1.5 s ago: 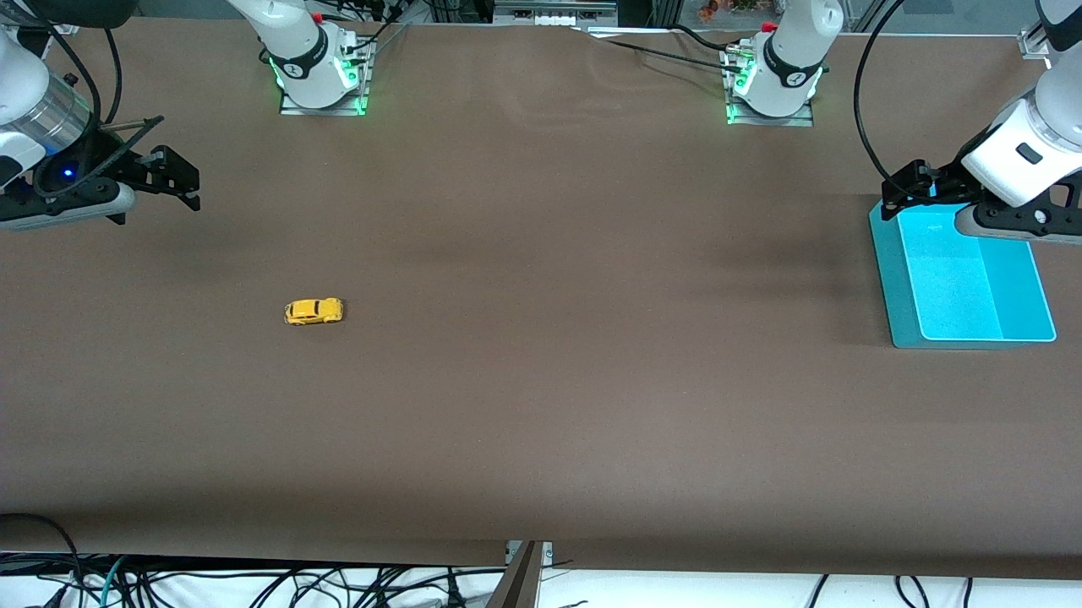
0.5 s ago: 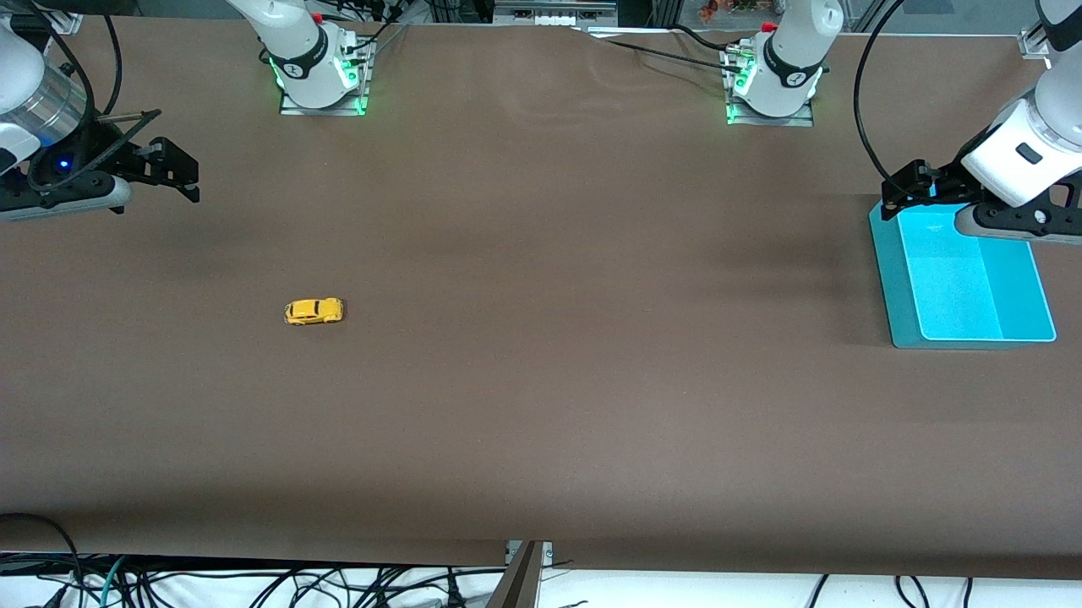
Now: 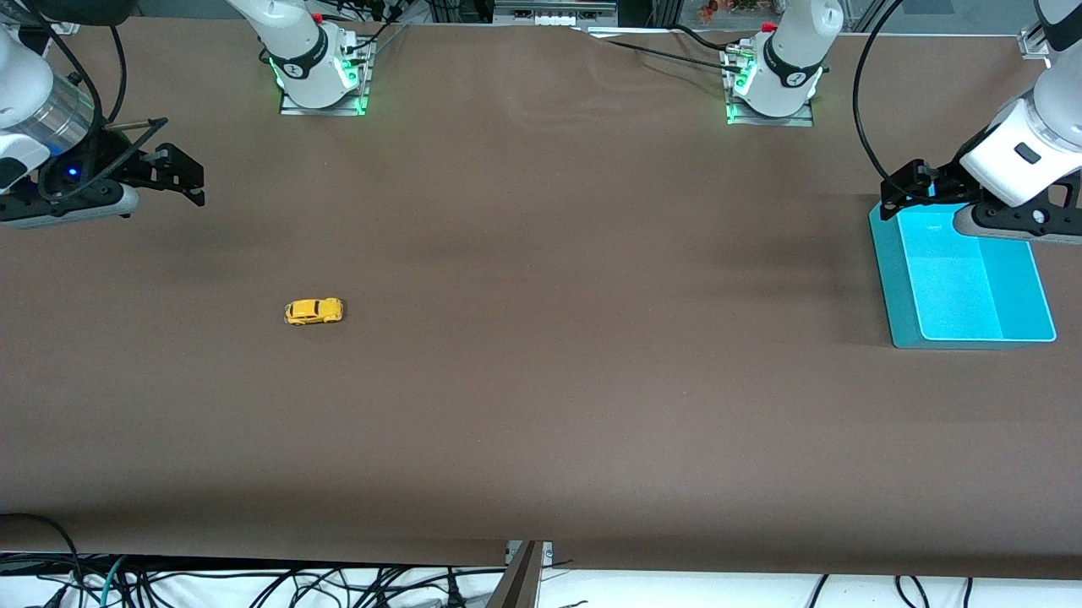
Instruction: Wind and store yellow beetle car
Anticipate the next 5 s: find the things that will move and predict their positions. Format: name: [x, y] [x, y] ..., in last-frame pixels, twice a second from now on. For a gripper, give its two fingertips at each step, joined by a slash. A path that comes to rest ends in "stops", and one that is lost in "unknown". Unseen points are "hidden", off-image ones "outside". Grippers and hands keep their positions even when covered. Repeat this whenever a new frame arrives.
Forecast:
robot's right gripper: [130, 211]/[198, 200] [142, 219]/[207, 207] [143, 219]/[208, 209] [143, 220]/[208, 209] [143, 220]/[208, 209] [143, 220]/[208, 209] [177, 234]/[235, 215] [242, 294]/[273, 251] [283, 320]/[293, 276] [296, 324]/[302, 283] [303, 321]/[306, 293]

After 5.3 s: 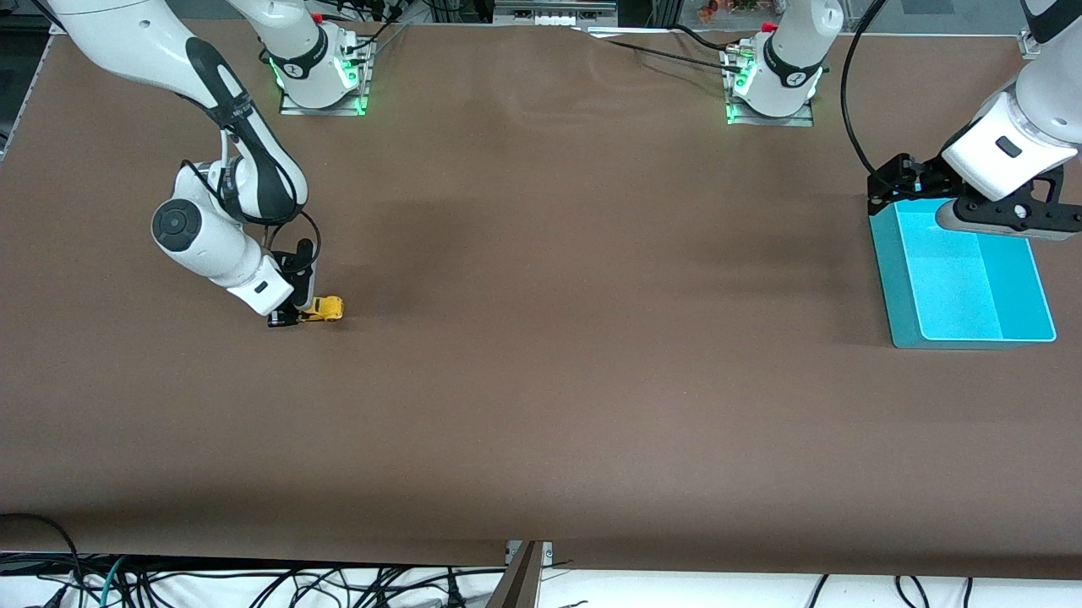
yellow beetle toy car: [314, 309] [308, 310] [299, 311] [274, 311] [251, 311] [240, 310] [254, 307] [354, 297] [542, 277] [720, 255] [821, 240]
robot's right gripper: [304, 317]/[306, 298] [302, 317]/[303, 300] [288, 318]/[290, 301] [263, 318]/[265, 301] [238, 318]/[239, 301] [227, 318]/[227, 302] [232, 321]/[233, 293] [220, 335]/[218, 291] [194, 327]/[193, 281] [158, 314]/[165, 264] [101, 279]/[126, 226]

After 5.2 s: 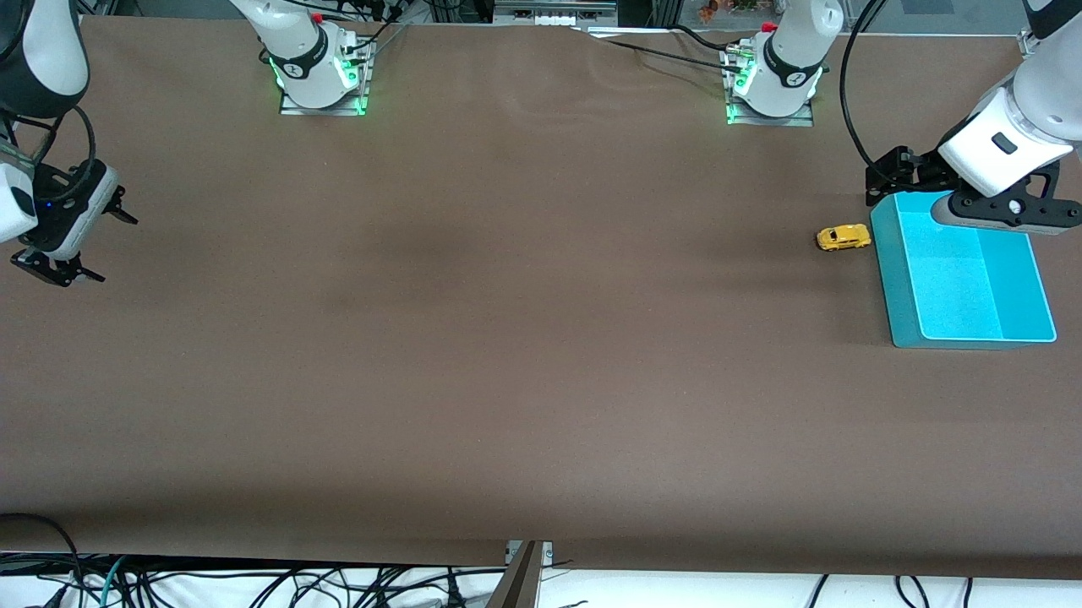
yellow beetle toy car: [844, 236] hidden hidden [844, 236] [844, 236] [844, 236] [844, 236] [843, 238] [849, 244] [865, 252] [933, 256]
robot's left gripper: [872, 199]/[938, 206] [845, 176]/[909, 191] [810, 200]/[856, 230] [839, 211]/[865, 251] [830, 211]/[850, 249] [834, 218]/[851, 256] [841, 216]/[856, 255] [836, 225]/[844, 247] [829, 241]/[835, 262] [854, 240]/[859, 264] [936, 231]/[939, 256]
robot's right gripper: [100, 277]/[130, 225] [97, 263]/[152, 223] [99, 200]/[169, 185] [93, 186]/[164, 179] [102, 188]/[172, 180] [104, 192]/[172, 184] [113, 191]/[180, 183] stops

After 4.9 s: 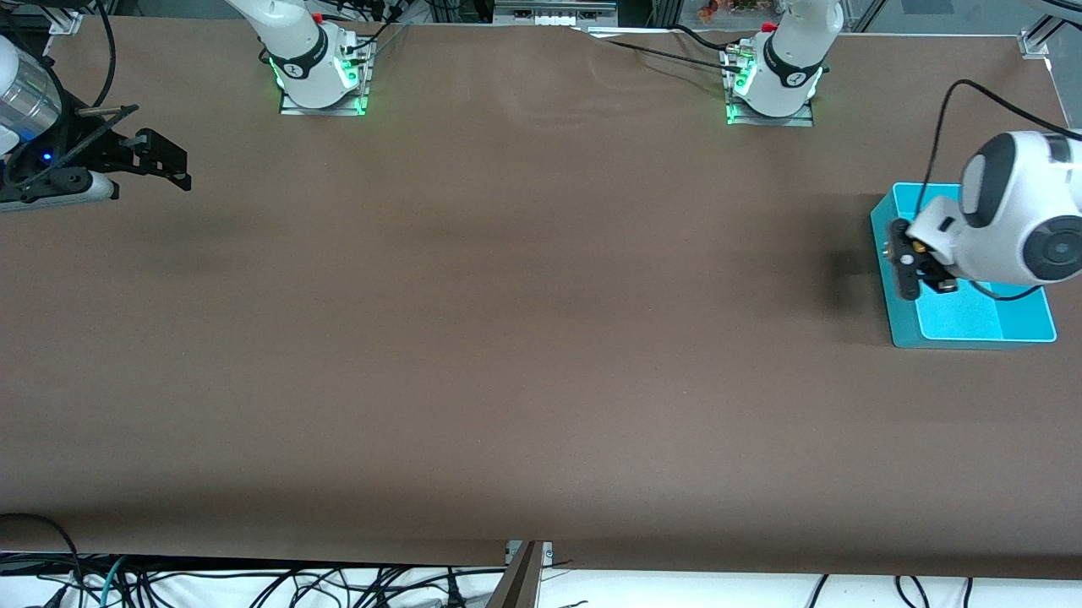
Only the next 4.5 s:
yellow beetle toy car: [923, 252] [961, 269] [949, 275] [943, 279] stops
robot's left gripper: [913, 235]/[917, 260] [962, 257]/[964, 280] [942, 266]/[945, 288] [941, 262]/[946, 299] [979, 247]/[986, 296] [966, 228]/[987, 282] [935, 214]/[975, 264] [869, 217]/[931, 246] [895, 219]/[961, 230] [904, 212]/[969, 220]

